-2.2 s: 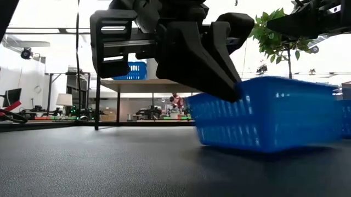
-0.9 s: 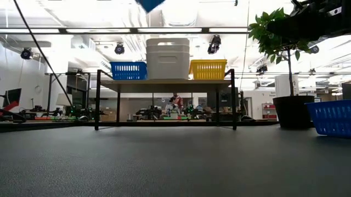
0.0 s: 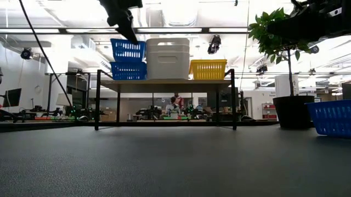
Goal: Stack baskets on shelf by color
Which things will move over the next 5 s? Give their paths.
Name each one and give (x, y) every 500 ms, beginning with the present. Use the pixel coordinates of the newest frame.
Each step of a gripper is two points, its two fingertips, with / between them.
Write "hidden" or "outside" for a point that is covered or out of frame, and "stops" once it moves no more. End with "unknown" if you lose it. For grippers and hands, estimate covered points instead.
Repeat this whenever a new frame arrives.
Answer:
blue slotted basket: (128, 50) (130, 53) (130, 59) (130, 60) (130, 64) (129, 69) stops
left gripper: (135, 44)/(138, 43) (138, 47)/(140, 46) (137, 51)/(140, 49) (135, 50)/(137, 49) (133, 48)/(136, 47) (136, 39)/(138, 38) (143, 18)/(146, 15) (139, 19)/(140, 15) (133, 14)/(134, 10) (124, 5)/(125, 4) (116, 3)/(117, 2)
right gripper: (267, 30)/(267, 25) (267, 30)/(267, 25) (267, 31)/(268, 26) (267, 33)/(268, 28) (267, 34)/(268, 29) (266, 36)/(267, 31) (264, 39)/(264, 34) (263, 29)/(264, 24) (259, 35)/(257, 30) (303, 62)/(310, 54) (341, 96)/(350, 88)

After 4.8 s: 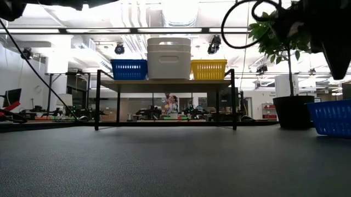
blue slotted basket: (339, 118) (339, 118) (269, 67) (215, 39) (172, 28) (136, 23) (129, 43) (129, 51) (129, 61) (128, 67) (128, 67)
left gripper: (118, 0)/(120, 0) (111, 9)/(112, 6) outside outside outside outside outside outside outside outside (117, 36)/(119, 34)
right gripper: (337, 80)/(350, 71) (348, 120)/(350, 113) (282, 54)/(285, 50) (225, 26)/(229, 24) (175, 24)/(178, 22) (133, 27)/(136, 26) (127, 46)/(130, 45) (128, 44)/(131, 45) (132, 25)/(134, 27) (144, 9)/(147, 11) (160, 3)/(163, 5)

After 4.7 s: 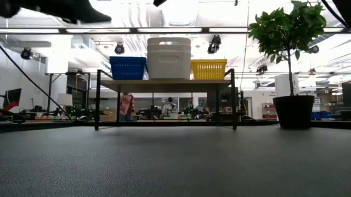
left gripper: (110, 21)/(111, 19) (122, 46)/(124, 44) (114, 57)/(125, 52) (107, 58)/(122, 54) (108, 59)/(122, 55) (110, 60)/(122, 55) (114, 50)/(123, 46) (120, 24)/(123, 21) (121, 13)/(123, 10) (120, 6)/(122, 3) (119, 3)/(121, 0)
right gripper: (154, 4)/(157, 7) (164, 2)/(167, 5) (167, 3)/(170, 5) (167, 3)/(170, 5) (170, 3)/(173, 5) (173, 3)/(176, 5) (182, 4)/(185, 6) (200, 6)/(203, 7) outside outside outside

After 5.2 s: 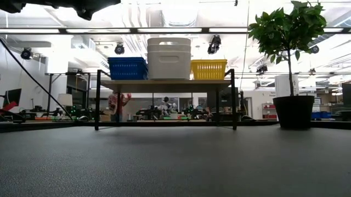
yellow slotted basket: hidden hidden hidden hidden hidden hidden hidden (295, 31) (244, 23) (227, 30) (219, 39)
right gripper: outside outside outside outside outside outside outside (286, 15)/(290, 13) (234, 7)/(237, 6) (216, 18)/(219, 17) (208, 29)/(211, 27)

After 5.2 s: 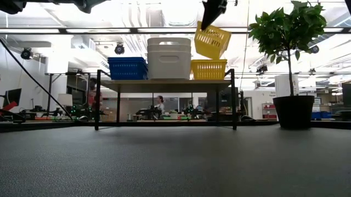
yellow slotted basket: (212, 42) (211, 49) (208, 54) (209, 59) (209, 65) stops
left gripper: (114, 0)/(116, 0) (114, 0)/(116, 0) (114, 0)/(116, 0) (96, 12)/(99, 5) (78, 25)/(82, 11) (69, 36)/(75, 16) (68, 48)/(74, 20) (67, 53)/(74, 22) stops
right gripper: (201, 30)/(204, 29) (201, 42)/(204, 41) (199, 34)/(202, 35) (199, 31)/(201, 30) (199, 27)/(200, 24) (221, 31)/(221, 27) (256, 40)/(256, 36) (273, 45)/(274, 41) (277, 48)/(278, 43) stops

